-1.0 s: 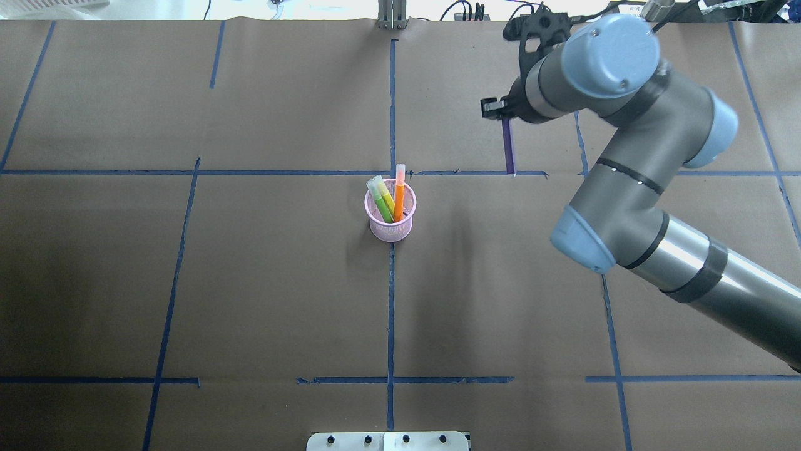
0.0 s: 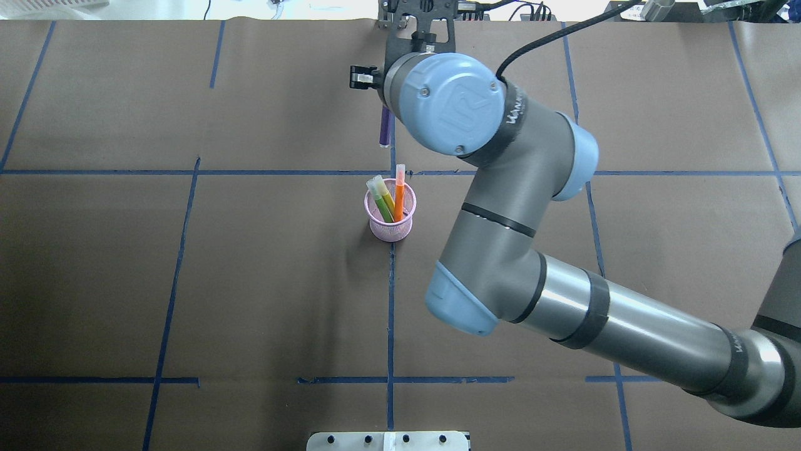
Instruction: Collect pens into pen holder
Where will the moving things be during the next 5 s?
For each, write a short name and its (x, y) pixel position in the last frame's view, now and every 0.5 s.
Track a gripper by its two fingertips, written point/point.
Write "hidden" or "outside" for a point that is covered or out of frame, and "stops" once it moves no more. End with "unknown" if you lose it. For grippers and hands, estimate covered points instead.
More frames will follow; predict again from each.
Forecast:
purple pen: (386, 118) hidden hidden hidden hidden hidden (397, 207) stops
robot's right gripper: (385, 76)/(396, 77) (384, 94)/(394, 94) (390, 119)/(400, 119) (382, 153)/(392, 153) (384, 163)/(393, 162) (373, 162)/(404, 161) (379, 143)/(431, 143) (467, 118)/(517, 116) (605, 139)/(650, 129) (751, 176)/(791, 160) outside

